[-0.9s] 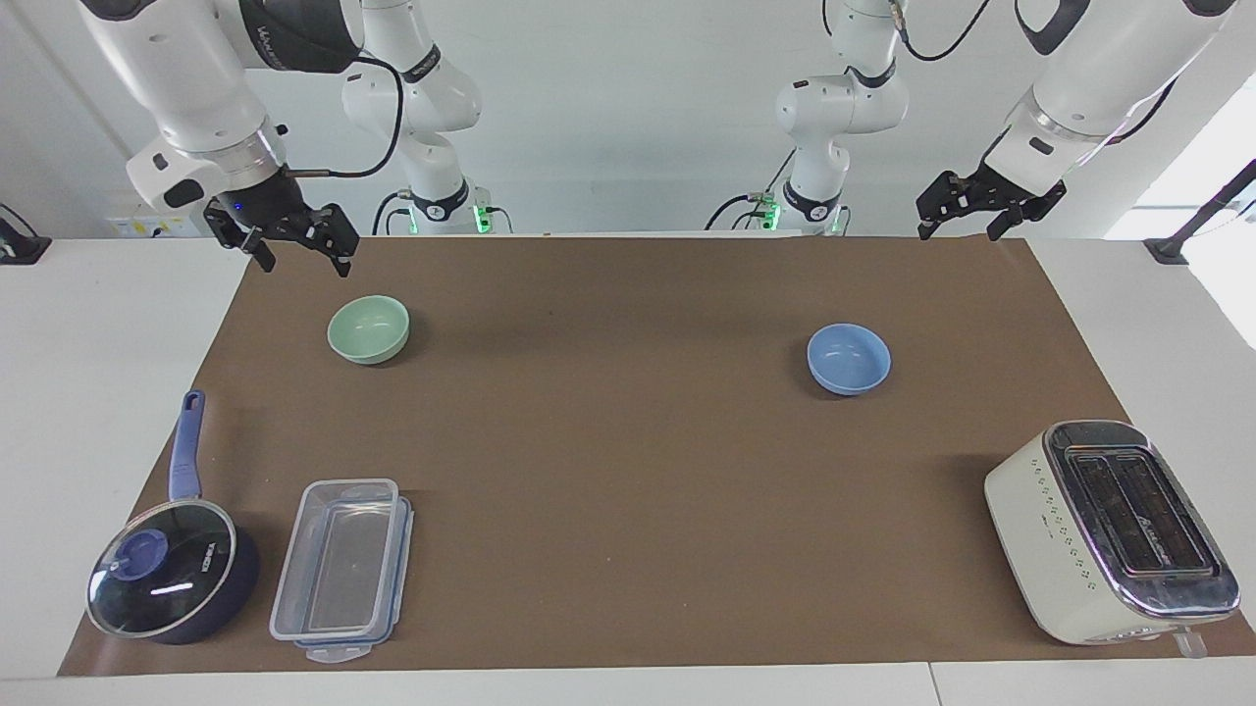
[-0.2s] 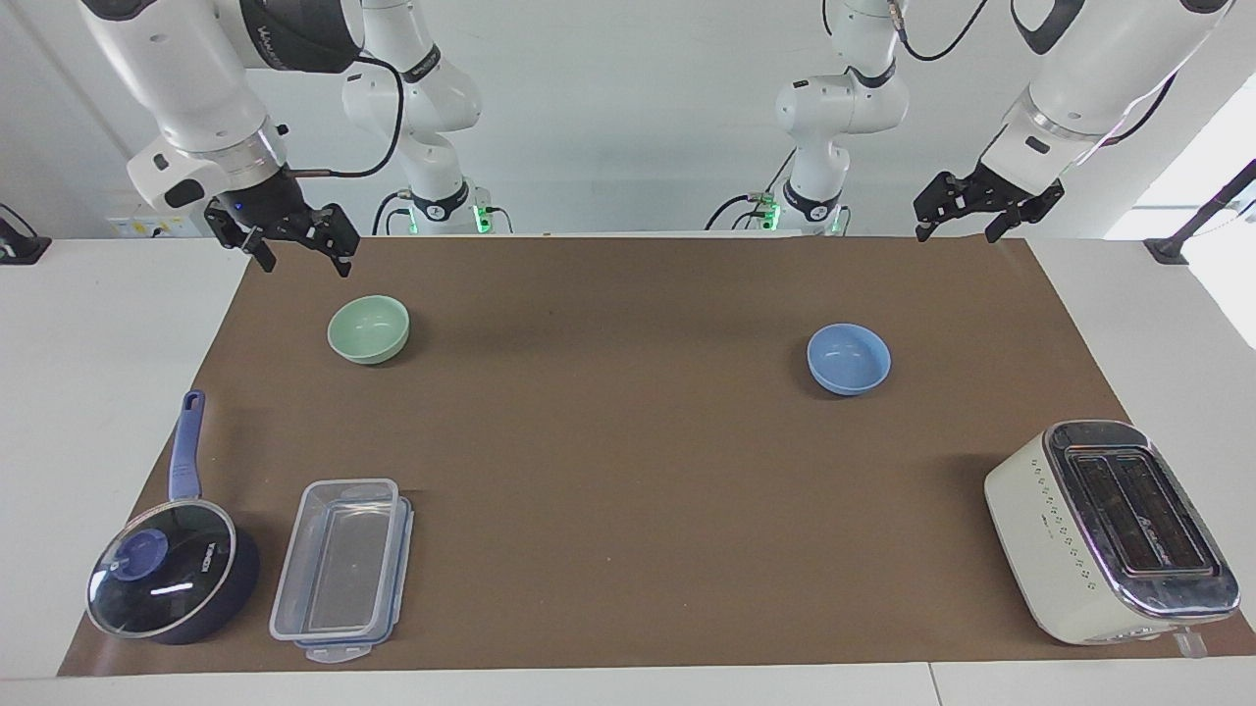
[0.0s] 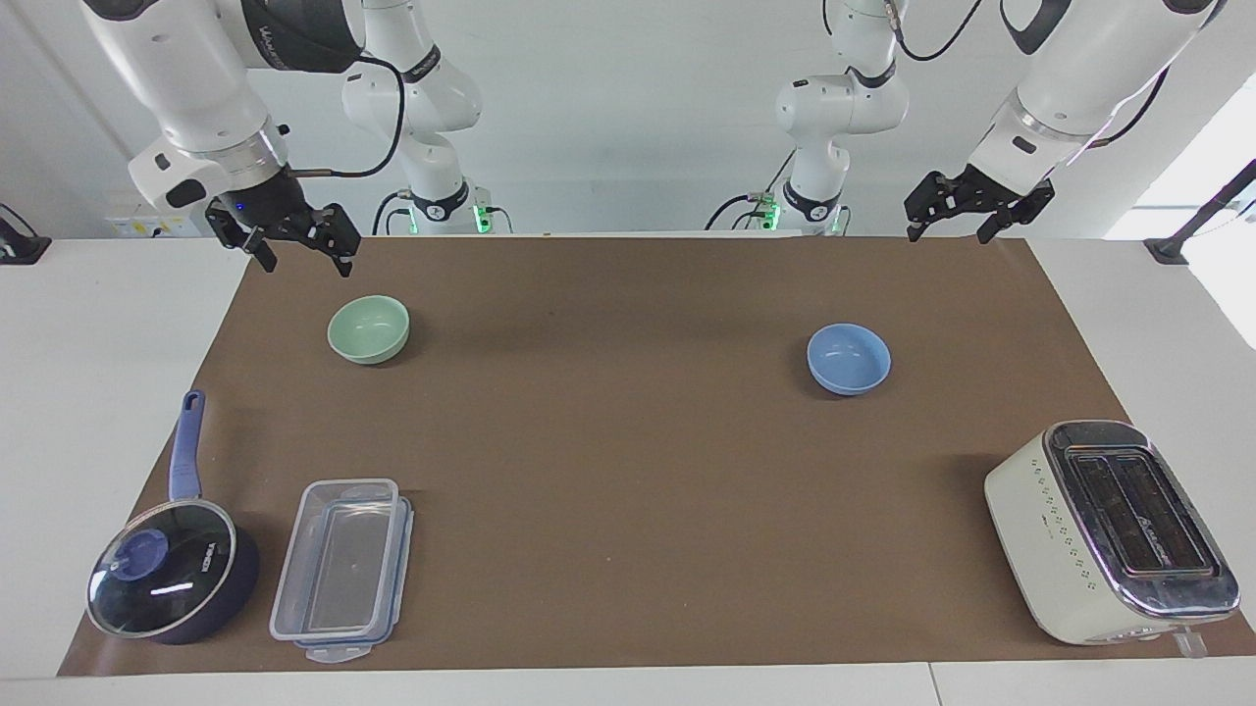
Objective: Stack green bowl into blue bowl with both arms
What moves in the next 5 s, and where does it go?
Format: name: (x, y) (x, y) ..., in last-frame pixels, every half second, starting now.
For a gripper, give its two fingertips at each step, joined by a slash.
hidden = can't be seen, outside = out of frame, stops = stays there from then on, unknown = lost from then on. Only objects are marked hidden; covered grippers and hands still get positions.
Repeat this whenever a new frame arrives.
green bowl: (369, 329) (369, 329) (369, 329) (369, 329) (369, 329) (369, 329) (371, 329) (377, 327) (426, 318) (507, 305) (589, 314)
blue bowl: (848, 359) (848, 359) (848, 359) (848, 359) (845, 360) (830, 365) (731, 362) (658, 360) (647, 362) stops
robot's left gripper: (917, 236)/(982, 237) (897, 288)/(957, 288) (858, 341)/(909, 344) (858, 359)/(899, 362) (872, 372)/(888, 373) (870, 370)/(872, 370) (721, 363)/(724, 363) (693, 367)/(695, 367) (676, 365)/(687, 367) (726, 358)/(778, 357) (890, 333)/(945, 333)
robot's right gripper: (274, 267)/(344, 272) (274, 267)/(344, 272) (286, 284)/(353, 289) (309, 298)/(366, 302) (296, 322)/(349, 323) (307, 329)/(356, 329) (331, 332)/(345, 332) (333, 331)/(335, 331) (384, 319)/(387, 319) (467, 306)/(469, 306) (541, 318)/(544, 317)

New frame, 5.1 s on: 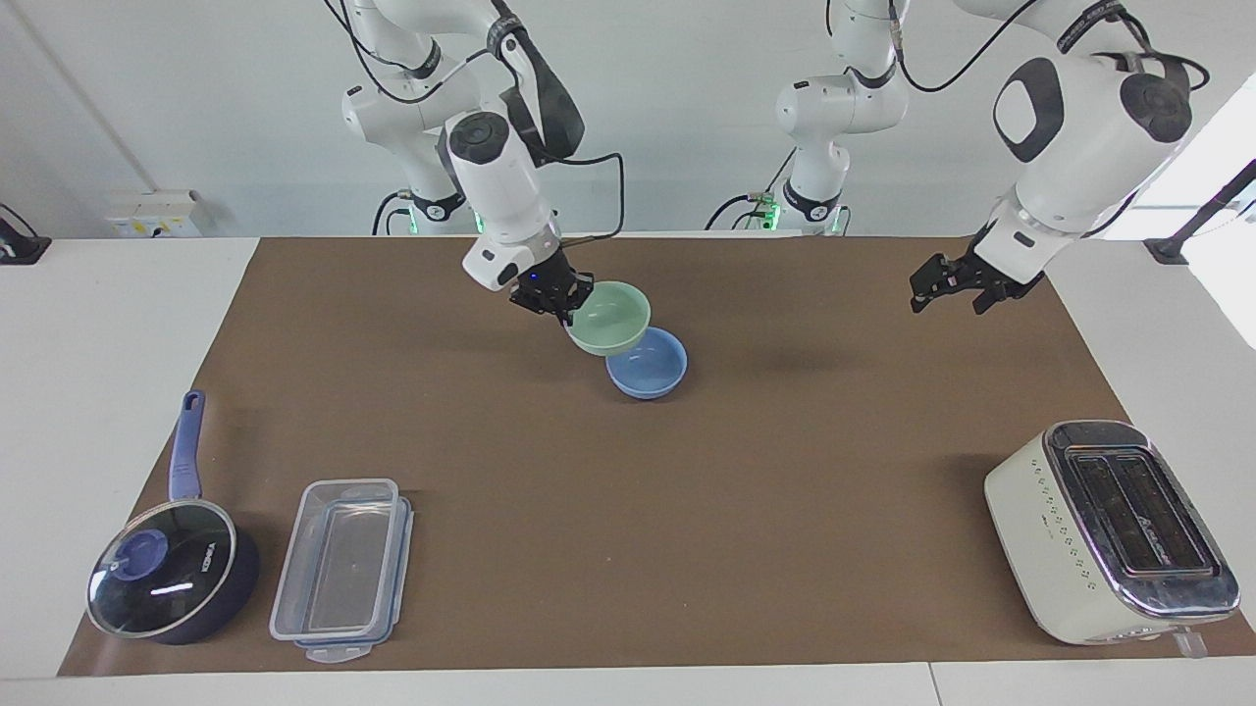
green bowl: (606, 318) (643, 336) (648, 342) (647, 345) stops
robot's left gripper: (915, 313)/(972, 313) (937, 261)/(1000, 262) stops
robot's right gripper: (561, 322)/(563, 322) (604, 341)/(607, 341) (612, 346)/(615, 346) (609, 350)/(611, 350) (608, 352)/(611, 352) (609, 354)/(612, 354) (605, 354)/(616, 353) (536, 348)/(590, 343) (380, 358)/(441, 356) (293, 335)/(362, 337) (268, 287)/(342, 290)

